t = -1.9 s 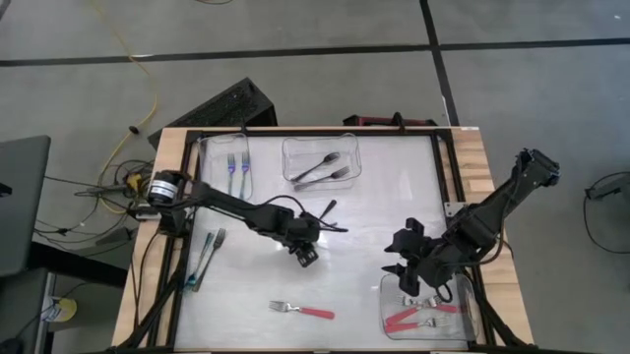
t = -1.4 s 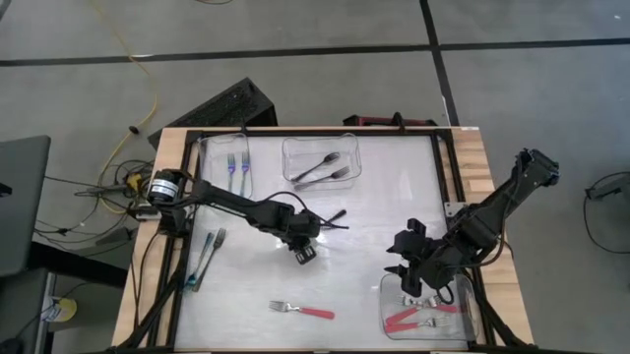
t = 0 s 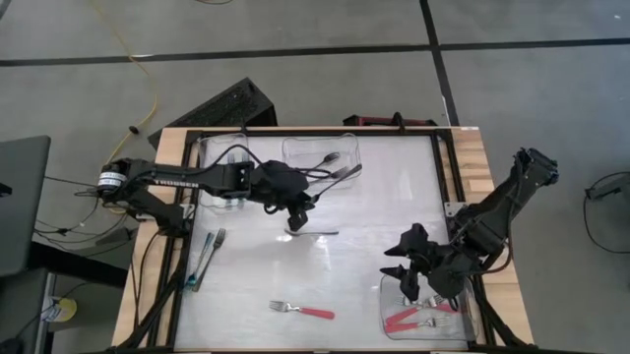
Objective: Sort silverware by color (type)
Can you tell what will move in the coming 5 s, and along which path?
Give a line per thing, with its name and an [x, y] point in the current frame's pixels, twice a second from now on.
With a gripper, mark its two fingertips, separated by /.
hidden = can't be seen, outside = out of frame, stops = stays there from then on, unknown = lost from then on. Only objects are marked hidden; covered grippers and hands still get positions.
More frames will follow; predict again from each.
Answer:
black fork: [333, 184] [322, 176] [311, 168] [315, 172] [327, 183] [337, 190] [342, 191] [345, 188] [335, 171] [330, 161] hidden
robot's left gripper: [312, 200]/[315, 205] [317, 203]/[319, 208] [323, 191]/[324, 195] [321, 212]/[323, 217] [326, 207]/[330, 213] [325, 207]/[329, 212] [328, 211]/[332, 217] [318, 215]/[324, 236] [290, 233]/[294, 252] [283, 223]/[289, 241] [282, 226]/[288, 243]
robot's right gripper: [380, 270]/[385, 254] [379, 268]/[384, 252] [376, 266]/[381, 250] [345, 216]/[353, 202] [323, 210]/[333, 197] [320, 202]/[329, 193] [323, 201]/[323, 201] [339, 196]/[340, 195] [339, 168]/[339, 167] [329, 160]/[329, 159] [329, 162]/[329, 161]

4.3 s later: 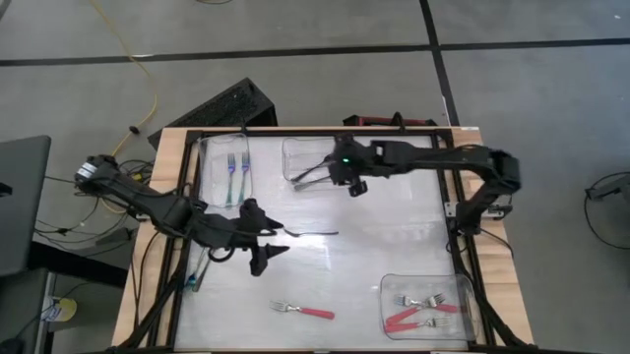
iridescent fork: [311, 233] [311, 233] [311, 233] [311, 233] [311, 233] [311, 233] [311, 233] [306, 238] [284, 225] [243, 182] [236, 176]
robot's left gripper: [285, 228]/[290, 246] [283, 223]/[289, 240] [282, 230]/[286, 250] [277, 231]/[278, 252] [282, 240]/[281, 261] [299, 234]/[297, 253] [298, 231]/[298, 243] [292, 242]/[292, 242] [266, 226]/[266, 226] [229, 172]/[229, 172] [212, 158]/[212, 158]
robot's right gripper: [337, 163]/[336, 163] [327, 163]/[327, 162] [332, 166]/[330, 157] [343, 178]/[349, 164] [367, 240]/[371, 224] [374, 271]/[377, 255] [383, 281]/[385, 264] [387, 277]/[388, 260] [386, 274]/[386, 257] [360, 248]/[364, 233] [356, 237]/[362, 223]

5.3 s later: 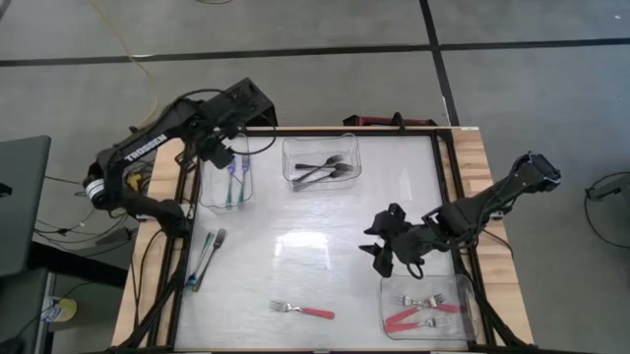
robot's left gripper: [212, 154]/[212, 154] [217, 159]/[217, 159] [224, 163]/[223, 164] [230, 152]/[222, 160] [245, 187]/[243, 200] [259, 273]/[256, 289] [270, 307]/[264, 324] [266, 337]/[257, 352] [265, 339]/outside [270, 331]/[263, 349] [263, 308]/[257, 329]
robot's right gripper: [359, 246]/[364, 232] [364, 257]/[367, 242] [372, 265]/[376, 250] [372, 265]/[376, 250] [364, 256]/[367, 240] [342, 265]/[338, 247] [311, 323]/[312, 304] [290, 331]/[293, 313] [294, 324]/[298, 307] [298, 319]/[301, 302] [302, 313]/[304, 298]

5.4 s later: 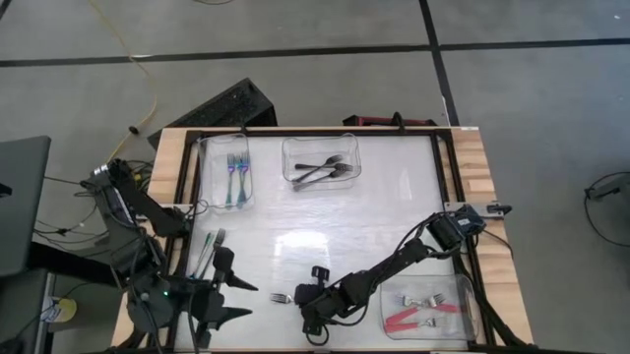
red-handled fork: [303, 302] [342, 307] [388, 311] [411, 301] [426, 301] stops
black fork: [210, 260] [210, 260] [210, 260] [210, 260] [210, 260] [210, 260] [210, 260] [214, 259] [250, 266] [292, 226] [314, 176]
robot's left gripper: [258, 291]/[253, 312] [257, 281]/[255, 302] [261, 271]/[259, 291] [271, 241]/[273, 259] [231, 223]/[240, 235] [211, 236]/[220, 247] [204, 252]/[212, 261] [212, 260]/[216, 265] [245, 267]/[245, 267] [294, 238]/[294, 238] [321, 157]/[321, 157]
robot's right gripper: [306, 304]/[307, 300] [308, 289]/[309, 285] [398, 312]/[398, 308] [420, 302]/[421, 299] [424, 304]/[425, 298] [425, 310]/[427, 292] [408, 299]/[410, 282] [399, 290]/[402, 273] [392, 281]/[395, 265] [383, 280]/[386, 265] [373, 268]/[380, 256]

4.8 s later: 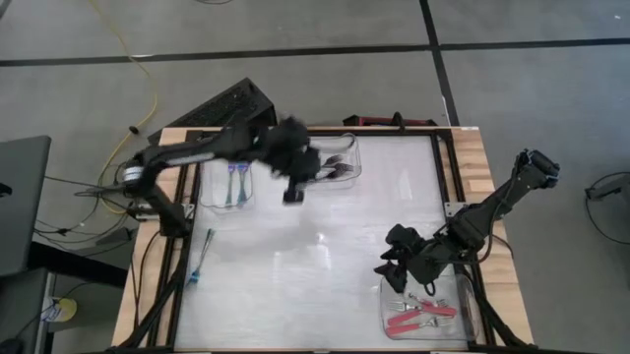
iridescent fork: [202, 259] [202, 259] [202, 259] [202, 259] [202, 259] [202, 259] [202, 259] [203, 260] [207, 265] [224, 274] [232, 277]
robot's left gripper: [315, 181]/[315, 181] [312, 158]/[312, 158] [310, 156]/[311, 166] [297, 168]/[298, 180] [220, 229]/[225, 240] [201, 249]/[210, 256] [200, 249]/[209, 254] [197, 250]/[206, 256] [205, 257]/[212, 263] [246, 260]/[250, 266] [232, 268]/[234, 276]
robot's right gripper: [375, 271]/[381, 258] [372, 268]/[380, 257] [372, 267]/[379, 255] [374, 270]/[380, 257] [369, 265]/[375, 251] [361, 256]/[367, 242] [361, 259]/[366, 245] [362, 263]/[367, 248] [363, 264]/[367, 249] [365, 269]/[369, 254] [363, 275]/[367, 260]

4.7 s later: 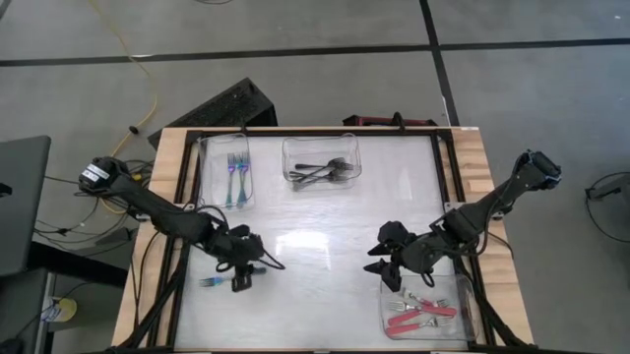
iridescent fork: [232, 277] [232, 277] [232, 277] [259, 284] [263, 222] [242, 180] [236, 179] stops
robot's left gripper: [255, 262]/[258, 269] [229, 270]/[231, 278] [227, 277]/[229, 284] [254, 282]/[254, 282] [246, 201]/[246, 201] [225, 158]/[225, 158] [216, 160]/[214, 163] [244, 171]/[242, 181] [297, 234]/[294, 242] [264, 230]/[264, 231] [239, 204]/[239, 204]
robot's right gripper: [364, 269]/[368, 254] [359, 283]/[363, 268] [354, 288]/[358, 273] [356, 300]/[359, 284] [350, 295]/[353, 281] [345, 286]/[350, 273] [343, 290]/[349, 278] [342, 291]/[347, 278] [346, 284]/[350, 270] [397, 227]/[400, 211] [396, 205]/[396, 205]

